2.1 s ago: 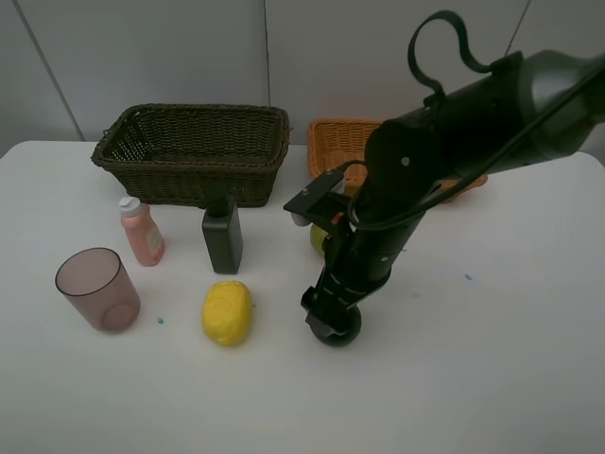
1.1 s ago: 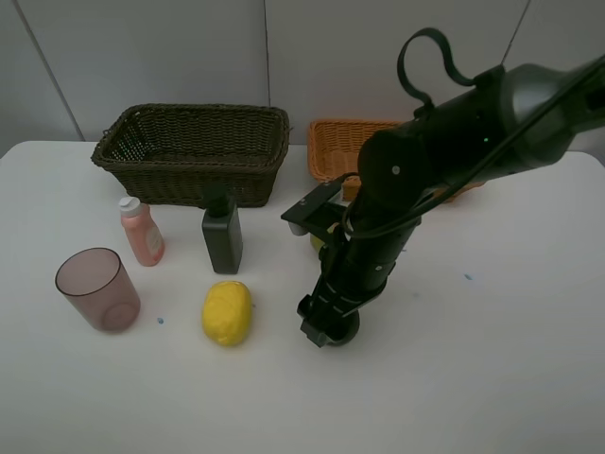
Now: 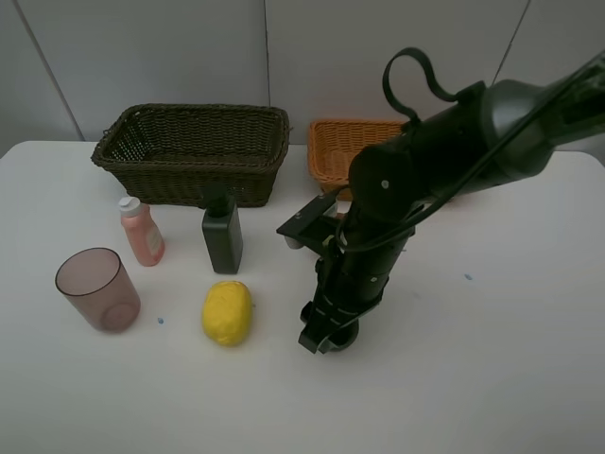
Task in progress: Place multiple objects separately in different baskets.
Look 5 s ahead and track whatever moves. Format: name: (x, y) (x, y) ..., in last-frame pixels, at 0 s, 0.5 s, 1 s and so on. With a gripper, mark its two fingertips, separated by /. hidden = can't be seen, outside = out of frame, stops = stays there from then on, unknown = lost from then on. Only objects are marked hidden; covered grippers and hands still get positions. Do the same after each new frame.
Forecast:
dark round fruit: (335, 327) (331, 289) (354, 138) (412, 84) (438, 117) (428, 157) (427, 159) (435, 155) (430, 156) (419, 164) (422, 167)
black robot gripper: (324, 351)/(344, 317) (318, 311)/(341, 280) (340, 156)/(367, 135) (394, 95)/(430, 82) (420, 123)/(458, 119) (409, 161)/(448, 158) (408, 163)/(447, 160) (417, 158)/(455, 157) (413, 155)/(455, 153) (406, 145)/(461, 142) (394, 141)/(456, 142)

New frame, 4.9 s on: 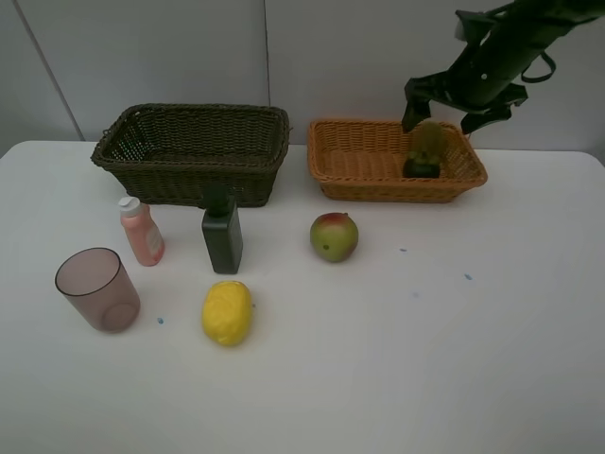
green-red mango: (334, 236) (334, 236) (334, 236) (334, 236) (334, 236) (334, 236) (334, 236) (333, 237) (342, 200) (367, 143) (384, 105)
black robot gripper: (406, 131)/(466, 133) (357, 169)/(424, 171) (309, 207)/(382, 209) (275, 235)/(351, 238) (290, 230)/(362, 237) (299, 237)/(367, 244) (300, 247)/(362, 255) (305, 249)/(358, 255) (312, 212)/(369, 220) (336, 153)/(392, 159) (354, 114)/(409, 119)

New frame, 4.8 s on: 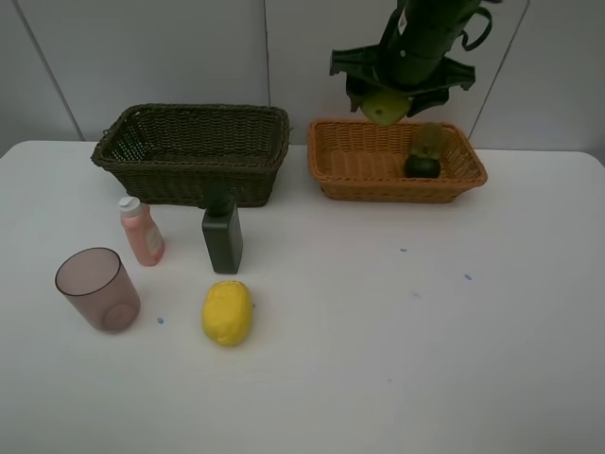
green-red mango: (385, 103) (381, 114) (371, 144) (368, 155) (367, 155) (359, 158) (351, 160) hidden hidden hidden hidden
black robot gripper: (354, 112)/(409, 117) (353, 125)/(405, 127) (344, 153)/(393, 155) (342, 164)/(389, 166) (341, 163)/(391, 165) (338, 156)/(393, 158) (334, 135)/(399, 136) (313, 148)/(387, 148) (274, 200)/(355, 202) (235, 252)/(324, 256) (204, 294)/(295, 295)

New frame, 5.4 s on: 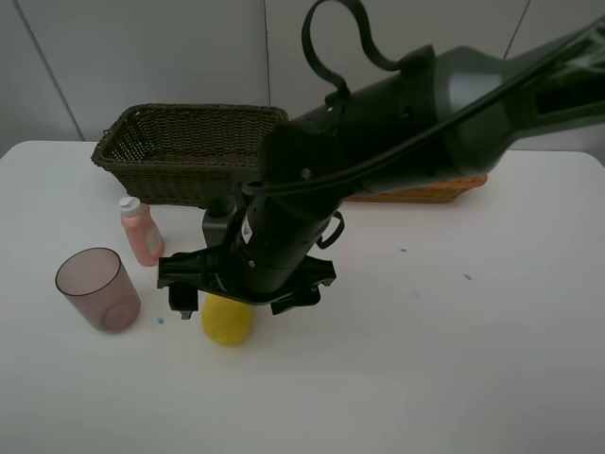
yellow mango: (227, 312) (227, 312) (227, 312) (225, 313) (224, 313) (225, 313) (228, 314) (274, 235) (310, 189) (344, 151) (377, 112)
black robot gripper: (185, 319)/(274, 314) (172, 325)/(260, 309) (179, 340)/(263, 320) (173, 333)/(255, 317) (174, 331)/(251, 318) (185, 332)/(253, 321) (198, 332)/(257, 321) (243, 253)/(306, 240) (282, 203)/(339, 194) (320, 158)/(370, 155) (357, 114)/(400, 117)

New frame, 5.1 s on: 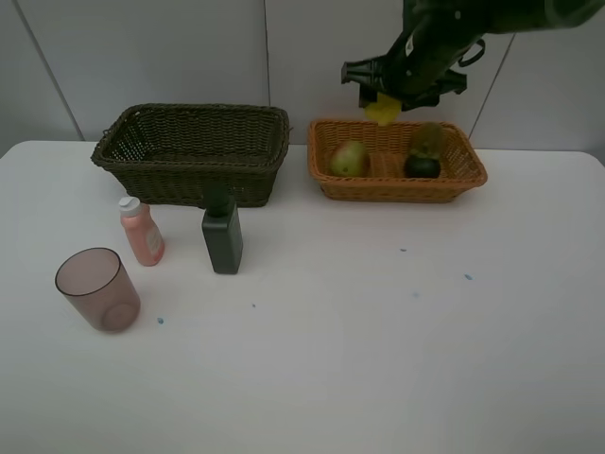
yellow mango: (383, 106) (385, 135) (387, 154) stops
black robot gripper: (363, 107)/(405, 111) (367, 132)/(408, 135) (369, 147)/(409, 150) (369, 148)/(410, 151) (363, 148)/(417, 150) (362, 146)/(419, 149) (369, 121)/(431, 123) (397, 74)/(478, 71) (422, 43)/(517, 35) outside outside

